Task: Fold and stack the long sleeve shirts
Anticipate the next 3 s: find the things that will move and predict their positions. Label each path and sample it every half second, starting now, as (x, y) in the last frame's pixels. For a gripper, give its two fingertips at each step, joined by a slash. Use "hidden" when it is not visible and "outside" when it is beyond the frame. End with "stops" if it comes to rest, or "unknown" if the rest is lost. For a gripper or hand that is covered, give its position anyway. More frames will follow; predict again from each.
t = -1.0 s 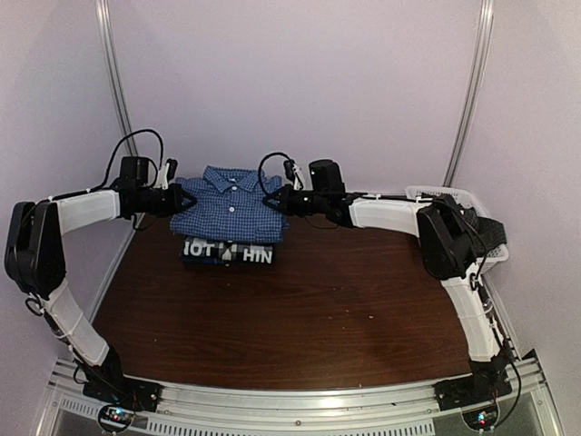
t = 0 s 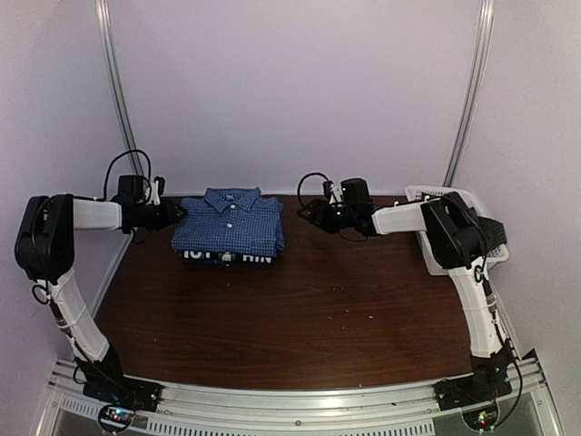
robot's left gripper: (177, 217)/(187, 213) (183, 201)/(193, 195) (224, 197)/(235, 194) (239, 195)/(259, 196) (195, 197)/(228, 196) (169, 210)/(202, 209) (148, 208)/(181, 206)
robot's right gripper: (299, 212)/(311, 220) (327, 196)/(343, 202) (364, 207)/(385, 212) (394, 215)/(424, 220) (406, 215)/(438, 219) (419, 204)/(452, 208) (426, 197)/(460, 201)

